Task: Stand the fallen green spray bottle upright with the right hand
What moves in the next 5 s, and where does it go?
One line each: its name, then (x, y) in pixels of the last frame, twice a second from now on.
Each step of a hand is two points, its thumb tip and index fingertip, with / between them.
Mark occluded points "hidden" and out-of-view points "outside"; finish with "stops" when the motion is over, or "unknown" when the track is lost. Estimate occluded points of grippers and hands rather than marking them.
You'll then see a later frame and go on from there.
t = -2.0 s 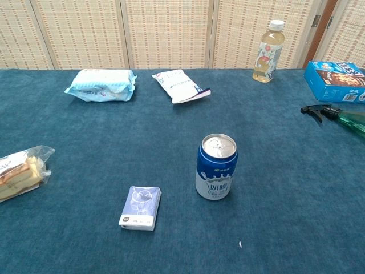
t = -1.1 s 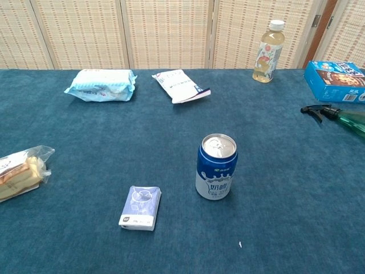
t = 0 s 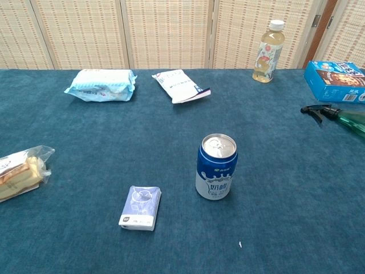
five-fingered robot hand: outside outside outside outside outside (364, 108)/(362, 76) (364, 123)/(355, 92) (364, 133)/(351, 105) (364, 137)/(347, 109) (362, 134)/(350, 111) (357, 127)/(348, 106)

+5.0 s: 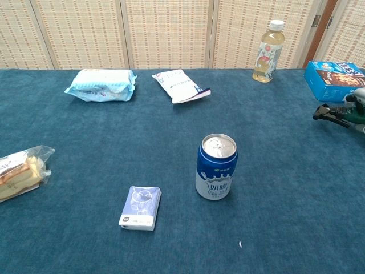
green spray bottle: (360, 119) (357, 110) (359, 98) (356, 90) (357, 78) (360, 70) (360, 77) (356, 94) (357, 104) (358, 108) (358, 109)
five-fingered robot hand: (357, 127)/(348, 106) (346, 114)/(340, 91) (344, 102)/(342, 76) (336, 89)/(337, 66) (336, 72)/(338, 50) (342, 57)/(341, 38) (357, 55)/(356, 33) outside outside outside outside

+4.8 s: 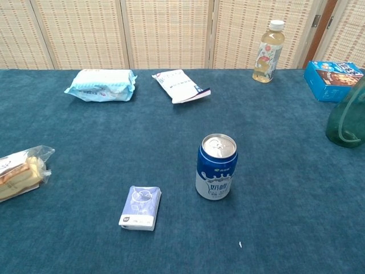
green spray bottle: (358, 108) (359, 110) (360, 111) (362, 115) (363, 119) stops

